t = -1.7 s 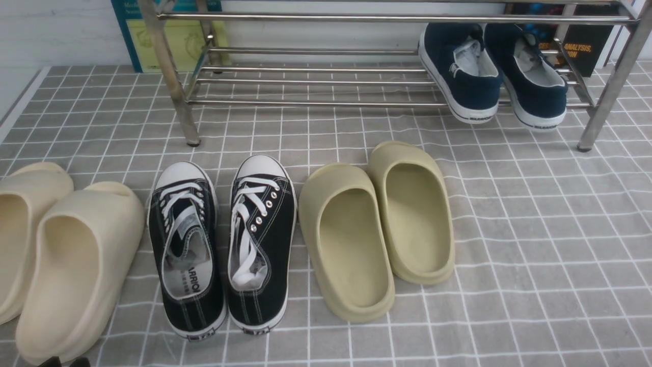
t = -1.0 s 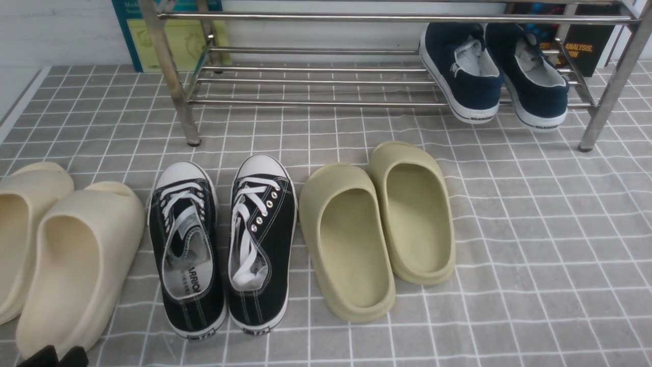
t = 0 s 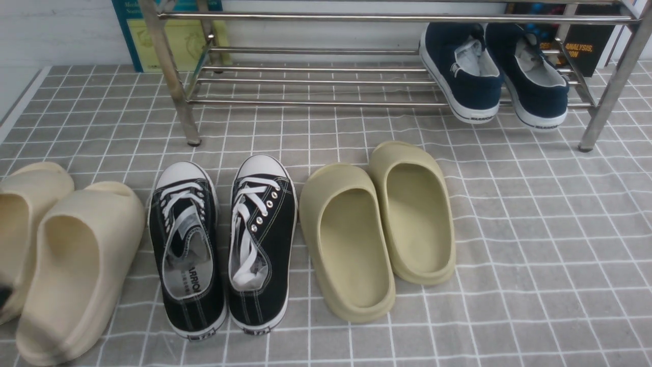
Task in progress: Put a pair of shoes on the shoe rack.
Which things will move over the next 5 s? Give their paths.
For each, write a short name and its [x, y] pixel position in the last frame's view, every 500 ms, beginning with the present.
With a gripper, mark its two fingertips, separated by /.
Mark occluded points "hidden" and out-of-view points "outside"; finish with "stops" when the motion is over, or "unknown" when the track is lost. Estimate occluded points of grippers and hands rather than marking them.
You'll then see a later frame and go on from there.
black canvas sneaker: [187, 251] [187, 251] [183, 253] [178, 255] [172, 257] [184, 193] [210, 123] [237, 90] [240, 92] [244, 93] [242, 83]
robot's left gripper: outside [158, 243]/[158, 243] [159, 274]/[186, 266] [136, 268]/[166, 258] [134, 266]/[163, 263] [149, 219]/[149, 219] [200, 116]/[200, 116] [231, 89]/[232, 89] [227, 87]/[250, 77] [229, 106]/[240, 103] [238, 98]/[238, 98]

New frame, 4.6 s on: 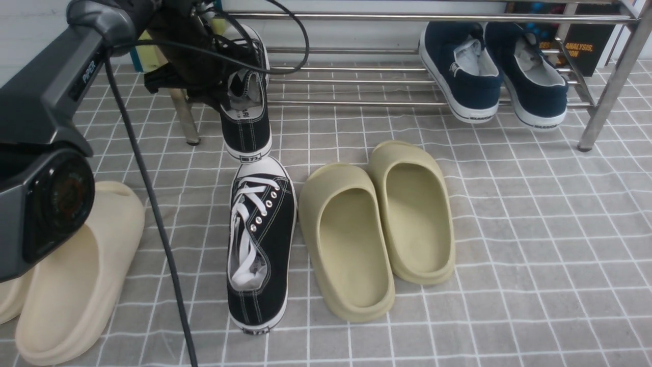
black canvas sneaker: [244, 94] [241, 80] [238, 67] [236, 66] [233, 76] [233, 76] [233, 76] [233, 76] [233, 76] hidden hidden
black canvas sneaker: [261, 245] [261, 245] [261, 245] [261, 245] [261, 245] [261, 245] [261, 245] [259, 243] [262, 220] [299, 145] [304, 108]
robot's left gripper: [234, 106]/[237, 105] [237, 93]/[237, 93] [239, 70]/[239, 70] [218, 54]/[234, 49] [211, 46]/[234, 38] [233, 105]/[243, 103] [245, 201]/[248, 200] [239, 263]/[273, 255] [243, 237]/[245, 237] [303, 131]/[305, 131] [305, 86]/[307, 86]

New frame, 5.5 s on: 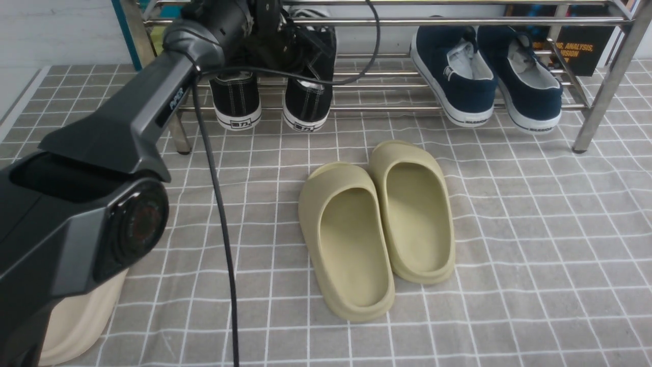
robot's left gripper: [305, 66]/[310, 65] [284, 57]/[305, 50] [269, 27]/[269, 27] [165, 134]/[166, 134] [134, 292]/[134, 291] [37, 316]/[37, 316] outside outside outside stops

